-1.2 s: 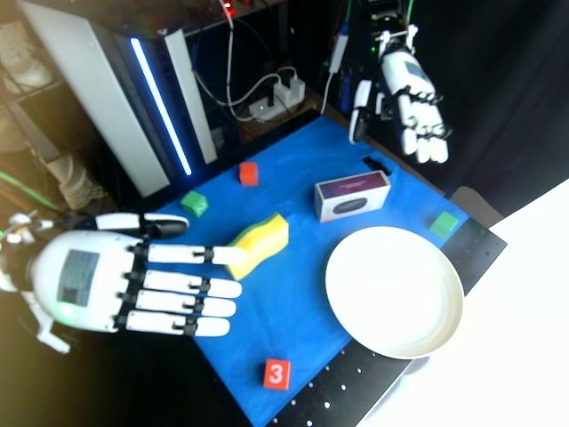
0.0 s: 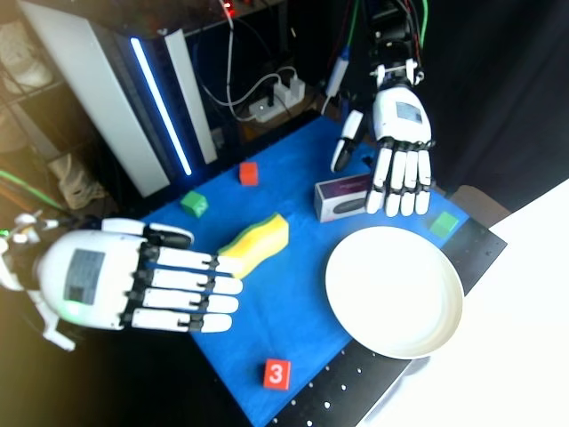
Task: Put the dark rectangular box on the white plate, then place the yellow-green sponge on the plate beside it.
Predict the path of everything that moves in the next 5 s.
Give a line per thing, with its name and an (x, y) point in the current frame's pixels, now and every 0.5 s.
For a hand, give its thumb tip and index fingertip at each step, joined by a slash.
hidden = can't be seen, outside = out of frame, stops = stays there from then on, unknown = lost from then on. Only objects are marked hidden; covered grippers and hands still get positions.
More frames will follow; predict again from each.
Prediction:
dark purple and white rectangular box: (352, 197) (352, 195) (357, 186) (385, 185) (397, 239) (415, 286) (410, 301) (403, 295) stops
yellow-green sponge: (254, 246) (254, 246) (254, 246) (254, 246) (254, 246) (254, 246) (254, 246) (254, 246) (254, 246) (263, 238) (302, 243)
left robot hand: (191, 241)/(242, 265) (191, 238)/(243, 265) (193, 233)/(246, 260) (194, 228)/(246, 260) (196, 235)/(247, 264) (199, 241)/(249, 268) (203, 230)/(257, 255) (222, 208)/(284, 229) (240, 218)/(294, 233) (249, 226)/(294, 235) (279, 216)/(342, 223)
right robot hand: (335, 170)/(371, 212) (344, 175)/(366, 210) (352, 168)/(373, 191) (375, 165)/(401, 186) (387, 219)/(421, 248) (387, 231)/(448, 279) (362, 192)/(424, 231) (345, 140)/(401, 154) (341, 121)/(406, 122) stops

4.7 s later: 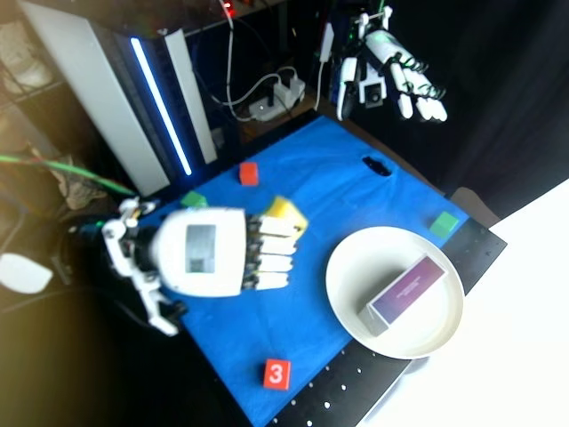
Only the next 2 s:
dark purple and white rectangular box: (403, 295) (409, 299) (415, 303) stops
yellow-green sponge: (269, 233) (323, 250) (377, 266) (388, 270) (388, 270)
left robot hand: (252, 224)/(296, 230) (297, 211)/(372, 217) (342, 197)/(448, 205) (336, 168)/(450, 164) (265, 152)/(341, 147)
right robot hand: (340, 119)/(407, 117) (339, 120)/(405, 120) (338, 122)/(403, 124) (339, 118)/(407, 118) (335, 107)/(410, 102)

